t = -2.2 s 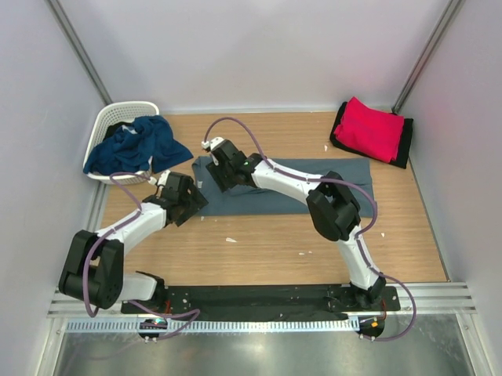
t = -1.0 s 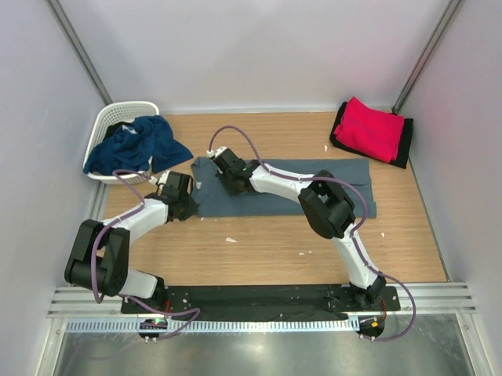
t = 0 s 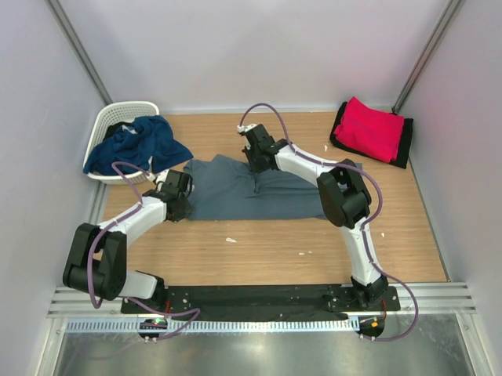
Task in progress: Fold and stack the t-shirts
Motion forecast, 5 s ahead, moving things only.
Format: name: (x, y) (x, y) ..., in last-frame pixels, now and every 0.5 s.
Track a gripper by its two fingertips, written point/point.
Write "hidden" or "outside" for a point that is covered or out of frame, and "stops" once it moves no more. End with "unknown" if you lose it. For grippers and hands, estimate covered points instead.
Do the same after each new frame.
robot's left gripper: (185, 215)/(185, 215) (181, 216)/(183, 215) (171, 187)/(193, 173) (201, 198)/(219, 181) (213, 172)/(232, 161) (235, 145)/(254, 136) (250, 136)/(268, 128) (254, 133)/(271, 125) (256, 133)/(274, 126) (246, 110)/(266, 104) (230, 180)/(254, 176)
robot's right gripper: (256, 169)/(256, 169) (259, 164)/(269, 160) (268, 155)/(286, 150) (313, 174)/(337, 174) (314, 194)/(338, 199) (292, 214)/(317, 219) (276, 227)/(301, 230) (270, 243)/(296, 242) (258, 252)/(284, 249) (271, 192)/(298, 197) (306, 138)/(326, 147)

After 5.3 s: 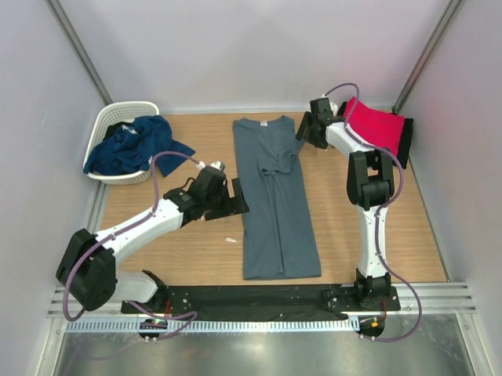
robot's left gripper: (225, 214)/(248, 209) (222, 232)/(241, 226) (218, 238)/(238, 231) (213, 243)/(233, 236) (210, 244)/(232, 237) (205, 246)/(229, 239) (202, 248)/(227, 241) (200, 248)/(225, 242) (200, 245)/(225, 238) (198, 244)/(222, 237) (206, 253)/(228, 244)
robot's right gripper: (299, 139)/(315, 145) (301, 139)/(307, 141) (302, 138)/(302, 138) (291, 134)/(291, 134) (288, 131)/(293, 132) (298, 138)/(306, 141) (300, 138)/(305, 139) (302, 137)/(302, 137) (282, 131)/(282, 131) (253, 136)/(270, 136) (286, 155)/(308, 159)

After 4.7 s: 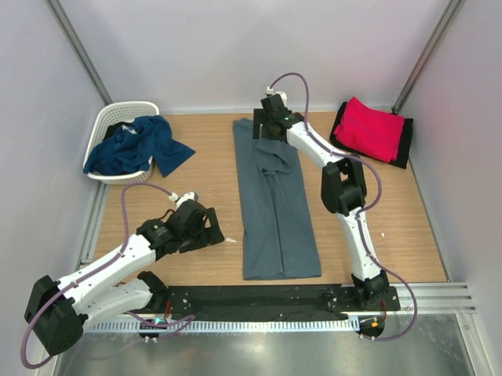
grey-blue t-shirt: (275, 200) (275, 200) (275, 200) (275, 200) (275, 200) (274, 197) (270, 175) (269, 171) (269, 168) stops
robot's left gripper: (199, 244)/(223, 237) (213, 260)/(232, 251) (226, 276)/(243, 269) (234, 273)/(248, 266) (246, 272)/(254, 269) (246, 269)/(246, 269) (245, 207)/(245, 207) (238, 186)/(239, 186) (240, 176)/(240, 176) (238, 171)/(242, 169) (227, 173)/(248, 165)
robot's right gripper: (257, 135)/(278, 135) (298, 197)/(319, 202) (310, 248)/(327, 254) (310, 264)/(322, 269) (315, 271)/(318, 273) (312, 261)/(312, 261) (307, 202)/(307, 202) (294, 173)/(294, 173) (295, 171)/(295, 171) (293, 163)/(300, 166) (296, 149)/(307, 153)

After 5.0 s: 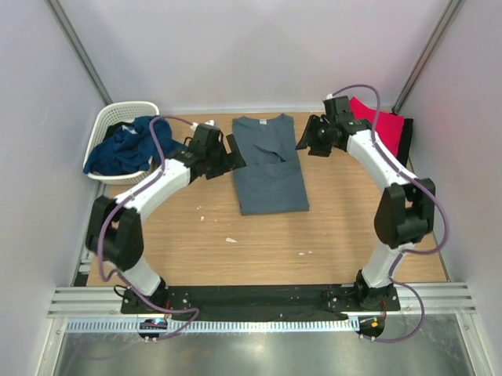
grey-blue t-shirt: (269, 165) (269, 165) (269, 165) (269, 165) (269, 165) (269, 165) (269, 165) (269, 165) (268, 165) (266, 169) (262, 174)
robot's left gripper: (226, 173)/(247, 165) (232, 218)/(240, 216) (237, 215)/(241, 214) (241, 212)/(242, 211) (235, 208)/(235, 208) (238, 215)/(241, 215) (242, 212)/(245, 212) (242, 213)/(242, 213) (237, 211)/(237, 211) (233, 216)/(234, 216) (227, 226)/(227, 226)
robot's right gripper: (296, 149)/(308, 154) (282, 182)/(292, 184) (286, 186)/(294, 187) (287, 189)/(294, 190) (288, 189)/(295, 190) (288, 189)/(295, 190) (288, 189)/(295, 190) (288, 189)/(295, 190) (288, 189)/(295, 190) (287, 189)/(294, 190) (283, 185)/(301, 188)

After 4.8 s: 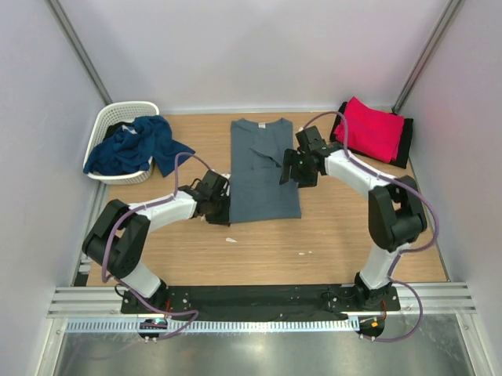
grey-blue t-shirt: (264, 172) (258, 178) (257, 179) (256, 181) (256, 181) (256, 184) (256, 199) (256, 193) (257, 187) (260, 183) (261, 176)
robot's left gripper: (229, 224)/(229, 224) (224, 230)/(224, 230) (223, 233)/(223, 233) (221, 234)/(221, 234) (221, 234)/(221, 234) (220, 233)/(220, 233) (215, 243)/(215, 243) (214, 210)/(214, 210) (219, 174)/(220, 174) (227, 155)/(228, 155) (224, 154)/(224, 154)
robot's right gripper: (281, 183)/(298, 186) (287, 230)/(305, 232) (288, 231)/(303, 232) (288, 230)/(299, 229) (289, 230)/(296, 229) (291, 231)/(291, 231) (291, 254)/(291, 254) (290, 226)/(290, 226) (301, 186)/(301, 186) (302, 168)/(302, 168) (293, 159)/(293, 159)

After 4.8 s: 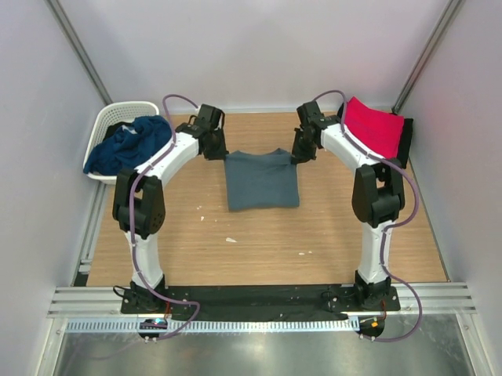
grey-blue t-shirt: (261, 180) (261, 169) (261, 160) (260, 158) (260, 158) (268, 154) (289, 143) (310, 135) (325, 129) (349, 121) (367, 115)
robot's left gripper: (224, 157)/(224, 157) (223, 148)/(224, 148) (211, 136)/(233, 130) (210, 156)/(232, 148) (207, 176)/(229, 167) (205, 176)/(227, 166) (197, 174)/(219, 164) (191, 167)/(214, 158) (194, 169)/(216, 160) (194, 170)/(216, 161) (195, 175)/(217, 165)
robot's right gripper: (294, 163)/(294, 163) (291, 151)/(291, 151) (285, 134)/(301, 138) (282, 148)/(300, 151) (283, 163)/(300, 166) (282, 154)/(289, 155) (298, 136)/(298, 136) (335, 121)/(335, 121) (344, 101)/(344, 101) (376, 92)/(376, 92) (393, 91)/(393, 91)

